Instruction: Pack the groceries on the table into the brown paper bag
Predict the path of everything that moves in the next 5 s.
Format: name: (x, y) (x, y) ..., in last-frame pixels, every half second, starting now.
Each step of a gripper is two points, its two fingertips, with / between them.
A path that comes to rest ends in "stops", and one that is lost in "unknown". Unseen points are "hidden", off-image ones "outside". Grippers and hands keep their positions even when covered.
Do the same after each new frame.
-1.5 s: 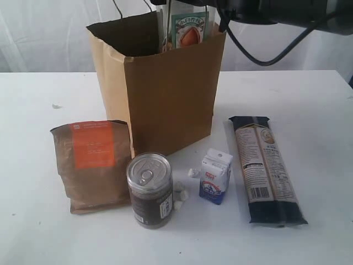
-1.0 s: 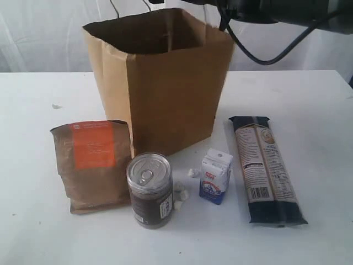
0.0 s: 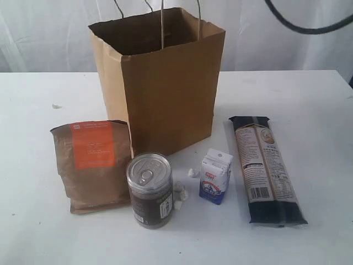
robot's right gripper: outside outside (162, 106)/(218, 47) outside outside outside (283, 146)/(283, 146) (239, 144)/(244, 139) (205, 156)/(230, 133) (201, 172)/(225, 152) (205, 178)/(223, 163)

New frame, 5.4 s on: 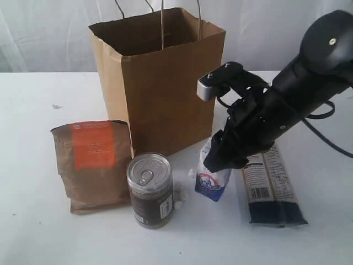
small blue and white milk carton: (214, 170) (230, 202) (212, 193) (154, 73) hidden (120, 22) (119, 19) (131, 21) hidden hidden hidden
robot's right gripper: (207, 168)/(224, 151) (232, 226)/(251, 208) (213, 186)/(237, 174) (156, 56)/(181, 70) outside outside outside outside (126, 16)/(151, 3) (126, 26)/(156, 11) outside

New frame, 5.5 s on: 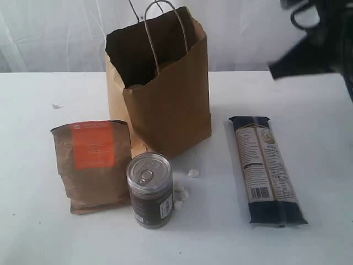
dark can with silver pull-tab lid: (150, 190) (150, 190) (150, 190) (150, 189) (150, 188) (151, 186) (151, 186) (151, 183) (155, 197) (162, 219) (185, 171)
robot's right gripper: (309, 34)/(310, 33) (203, 114)/(203, 114) (240, 227)/(241, 227) (163, 206)/(196, 155) (146, 190)/(182, 143) (132, 194)/(167, 148) (135, 189)/(166, 159) (132, 185)/(165, 156) (133, 200)/(170, 166) (143, 227)/(184, 198) (151, 176)/(196, 147)

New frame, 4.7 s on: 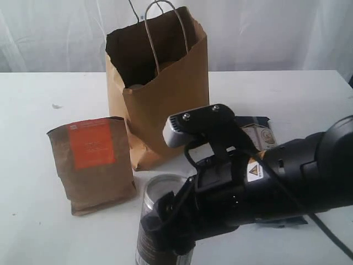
dark can with silver pull-tab lid: (165, 227) (199, 134) (292, 88) (274, 49) (256, 9) (226, 4) (201, 9) (182, 15) (163, 21) (156, 24) (156, 28)
robot's right gripper: (145, 228)/(187, 199) (184, 131)/(230, 98) (312, 52)/(338, 21) outside outside outside outside outside outside outside outside

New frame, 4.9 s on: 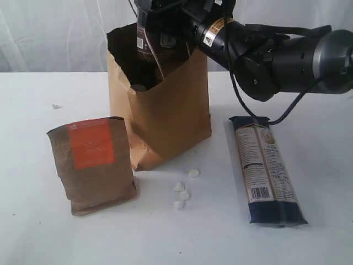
dark can with silver pull-tab lid: (157, 26) (155, 35) (149, 34) hidden hidden hidden hidden hidden hidden hidden hidden
robot's right gripper: outside (137, 10)/(170, 14) (128, 7)/(166, 13) (128, 5)/(165, 11) outside outside outside outside outside outside outside

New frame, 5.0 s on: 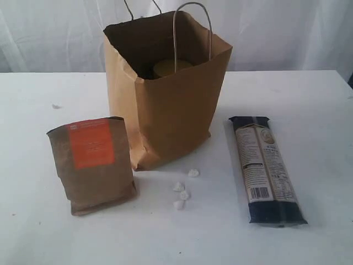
robot's left gripper: outside outside outside outside outside outside outside outside (54, 80)/(68, 92) (53, 50)/(98, 83) (86, 93)/(114, 133)

